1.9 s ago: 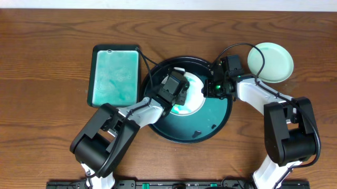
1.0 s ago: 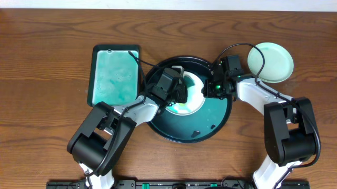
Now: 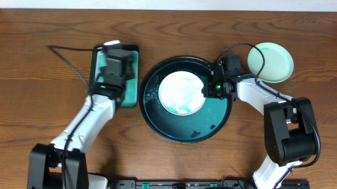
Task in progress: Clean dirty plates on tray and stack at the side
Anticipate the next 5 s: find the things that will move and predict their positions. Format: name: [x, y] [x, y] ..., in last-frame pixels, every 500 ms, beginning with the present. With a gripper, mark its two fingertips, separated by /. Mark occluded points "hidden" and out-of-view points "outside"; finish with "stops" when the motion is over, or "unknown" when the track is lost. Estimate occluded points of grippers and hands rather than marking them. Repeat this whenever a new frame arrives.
white plate: [182, 93] [182, 94] [185, 92] [196, 81] [198, 78] [201, 76] [204, 75] [202, 72] [259, 54] [268, 58] [271, 61]
robot's left gripper: [117, 62]/[118, 62] [108, 76]/[111, 74] [98, 66]/[116, 58] stops
robot's right gripper: [202, 91]/[202, 91] [202, 91]/[202, 91] [205, 88]/[205, 88] [216, 71]/[216, 71] [208, 62]/[208, 62] [200, 59]/[200, 59] [202, 61]/[202, 61] [216, 61]/[216, 61] [285, 62]/[285, 62] [293, 71]/[293, 71] [293, 54]/[308, 71]

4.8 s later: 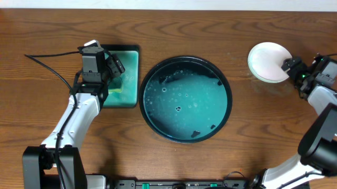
robot's left gripper: [98, 66]/[116, 58] [98, 66]/[116, 58] [98, 66]/[116, 58] [98, 66]/[116, 58] [98, 66]/[116, 58] [98, 66]/[116, 58] [98, 66]/[116, 58] [98, 66]/[116, 58] [98, 66]/[116, 58] [98, 71]/[116, 63] [98, 90]/[117, 84]
robot's right gripper: [287, 60]/[300, 76] [283, 64]/[305, 79] [266, 80]/[294, 89] [261, 100]/[288, 111] [243, 97]/[273, 94] [236, 107]/[266, 101] [235, 108]/[265, 102] [235, 110]/[264, 104] stops

